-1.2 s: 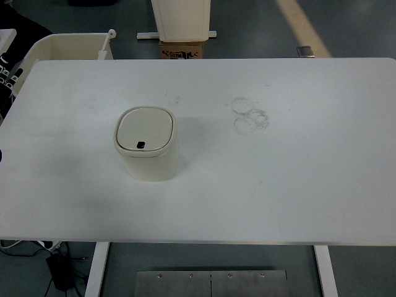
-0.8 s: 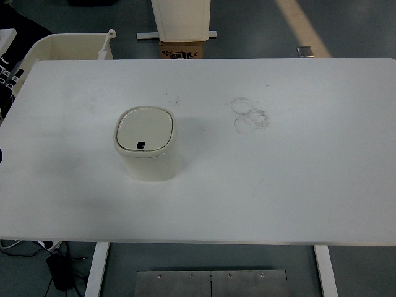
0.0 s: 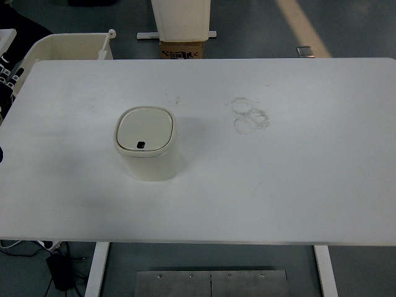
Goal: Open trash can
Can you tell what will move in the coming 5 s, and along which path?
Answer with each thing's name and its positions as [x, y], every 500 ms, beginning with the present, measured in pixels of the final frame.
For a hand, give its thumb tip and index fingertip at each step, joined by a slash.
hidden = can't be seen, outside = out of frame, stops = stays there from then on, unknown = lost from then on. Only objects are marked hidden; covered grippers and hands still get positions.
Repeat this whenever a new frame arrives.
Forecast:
cream trash can lid: [145, 129] [145, 129] [145, 129] [145, 129] [145, 129] [145, 129] [145, 129] [145, 129] [145, 129] [144, 126] [143, 119]
black and white robot hand: [23, 69]/[13, 51] [25, 64]/[16, 45] [59, 29]/[50, 16] [123, 25]/[120, 0] [155, 79]/[172, 34] [150, 126]/[179, 74] [141, 146]/[172, 94] [136, 158]/[168, 109] [134, 167]/[167, 119] [135, 165]/[168, 118] [136, 155]/[169, 107]

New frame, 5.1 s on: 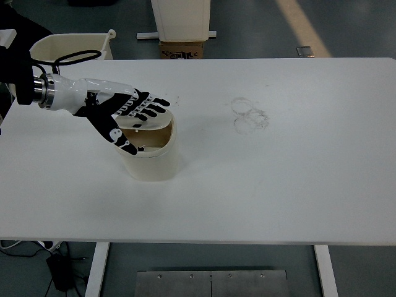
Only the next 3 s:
cream trash can lid: [143, 118] [143, 106] [143, 95] stops
black and white robot hand: [136, 153]/[170, 105] [131, 96]/[152, 53] [126, 38]/[134, 2] outside outside outside [22, 64]/[14, 50]

